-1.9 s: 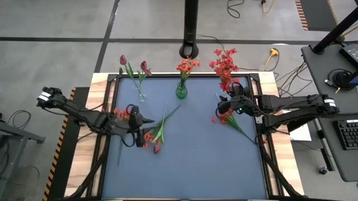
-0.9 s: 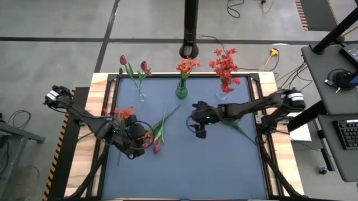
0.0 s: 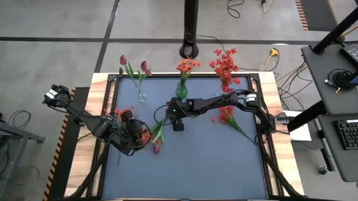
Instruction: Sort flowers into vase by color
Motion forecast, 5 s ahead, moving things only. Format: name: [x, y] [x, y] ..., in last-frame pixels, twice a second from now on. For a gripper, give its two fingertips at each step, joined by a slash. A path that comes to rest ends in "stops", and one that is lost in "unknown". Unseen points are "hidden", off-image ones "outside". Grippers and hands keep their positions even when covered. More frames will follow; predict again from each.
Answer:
orange flower bunch: [156, 129] [155, 129] [154, 124] [152, 119] [153, 120] [153, 120] [153, 120] [152, 117] [149, 113] [147, 108] [144, 100]
robot's left gripper: [146, 124]/[147, 129] [144, 117]/[147, 122] [144, 117]/[147, 122] [144, 117]/[147, 122] [145, 117]/[147, 122] [145, 116]/[147, 121] stops
robot's right gripper: [170, 120]/[169, 113] [168, 119]/[168, 114] [170, 118]/[170, 117] [173, 117]/[173, 117] [173, 119]/[173, 119] [170, 121]/[170, 117] [170, 121]/[170, 117] [172, 121]/[172, 121] [170, 114]/[170, 114] [169, 104]/[169, 104] [167, 96]/[167, 96]

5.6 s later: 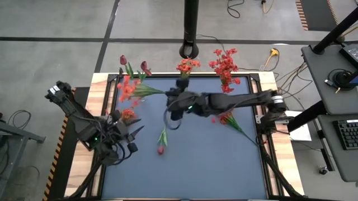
orange flower bunch: [142, 91] [156, 93] [167, 99] [168, 109] [166, 113] [164, 115] [163, 118] [164, 118] [168, 118] [169, 118] [172, 111]
robot's left gripper: [142, 120]/[144, 125] [142, 129]/[144, 134] [155, 137]/[156, 143] [163, 119]/[164, 125] [174, 113]/[176, 123] [180, 115]/[182, 123] [181, 119]/[181, 120] stops
robot's right gripper: [167, 92]/[167, 92] [179, 100]/[179, 100] [186, 107]/[186, 107] [186, 118]/[186, 118] [182, 119]/[182, 119] [182, 120]/[182, 119] [182, 121]/[182, 118] [182, 123]/[184, 115] [181, 123]/[183, 114] [173, 123]/[174, 115] [173, 121]/[173, 118]

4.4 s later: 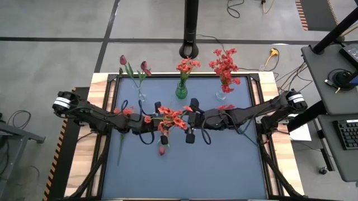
orange flower bunch: [169, 119] [172, 112] [175, 105] [179, 84] [181, 65] [179, 65] [180, 67] [179, 71] [178, 74] stops
robot's left gripper: [181, 120]/[181, 120] [181, 119]/[181, 120] [177, 117]/[178, 124] [158, 117]/[159, 124] stops
robot's right gripper: [174, 123]/[175, 114] [173, 121]/[173, 118] [174, 117]/[174, 115] [174, 85]/[174, 84] [175, 68]/[175, 67] [174, 68]/[175, 67] [174, 70]/[175, 67] [173, 74]/[177, 69] [175, 77]/[180, 69] [177, 74]/[182, 66] [176, 67]/[181, 59]

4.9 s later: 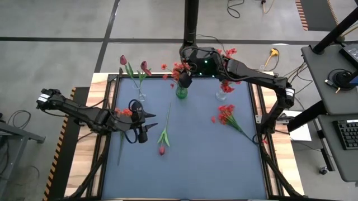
dark pink tulip: [164, 133] [164, 133] [164, 133] [164, 133] [164, 133] [164, 134] [164, 134] [165, 138] [166, 140] [168, 141] [164, 125]
robot's left gripper: [156, 116]/[158, 123] [154, 119]/[155, 125] [144, 129]/[146, 134] [143, 142]/[145, 148] [136, 147]/[138, 154] [137, 146]/[139, 152] [137, 145]/[139, 151] [138, 143]/[140, 150] [138, 143]/[141, 149] [140, 138]/[143, 145] [148, 141]/[151, 148]
robot's right gripper: [177, 69]/[182, 62] [177, 72]/[181, 65] [186, 96]/[188, 87] [200, 118]/[200, 110] [188, 131]/[185, 124] [169, 136]/[166, 130] [167, 135]/[163, 129] [166, 137]/[164, 135] [166, 137]/[166, 137] [171, 139]/[171, 138] [167, 124]/[166, 123]

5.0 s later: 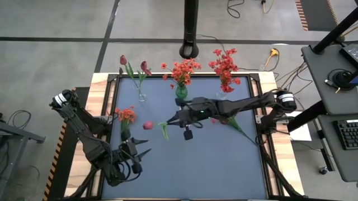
dark pink tulip: [164, 125] [167, 123] [169, 123] [171, 122] [171, 122] [171, 121] [171, 120] [171, 120] [167, 114] [161, 107] [142, 91]
robot's left gripper: [148, 141]/[151, 148] [156, 130]/[160, 137] [173, 141]/[173, 149] [173, 134]/[173, 141] [173, 127]/[175, 137] [174, 122]/[177, 133] [176, 115]/[178, 124] [176, 117]/[177, 120] [177, 118]/[177, 118] [175, 113]/[175, 113] [144, 87]/[144, 87]
robot's right gripper: [167, 124]/[166, 123] [167, 122]/[167, 122] [172, 125]/[172, 125] [174, 123]/[174, 123] [174, 123]/[174, 122] [174, 121]/[174, 120] [174, 120]/[174, 120] [174, 120]/[174, 119] [174, 120]/[174, 117] [176, 121]/[177, 112] [179, 120]/[180, 111]

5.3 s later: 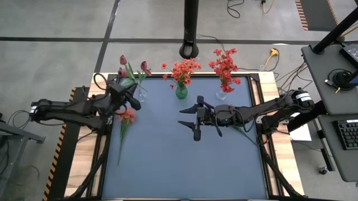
dark pink tulip: [129, 80] [121, 74] [125, 72] [128, 71] [132, 76] [134, 82] [135, 84] [139, 86] stops
robot's left gripper: [137, 83]/[137, 83] [125, 77]/[125, 77] [129, 73]/[129, 73] [132, 72]/[132, 72] [130, 73]/[132, 74] [129, 75]/[135, 78] [125, 78]/[132, 82] [121, 80]/[130, 87] [121, 90]/[128, 97] [130, 111]/[135, 120] [135, 121]/[139, 131]
robot's right gripper: [179, 120]/[180, 112] [178, 121]/[179, 112] [178, 121]/[179, 112] [178, 121]/[179, 112] [178, 121]/[180, 112] [180, 122]/[181, 114] [183, 121]/[184, 113] [185, 121]/[186, 113] [213, 126]/[217, 121] [231, 129]/[236, 124] [231, 129]/[236, 124]

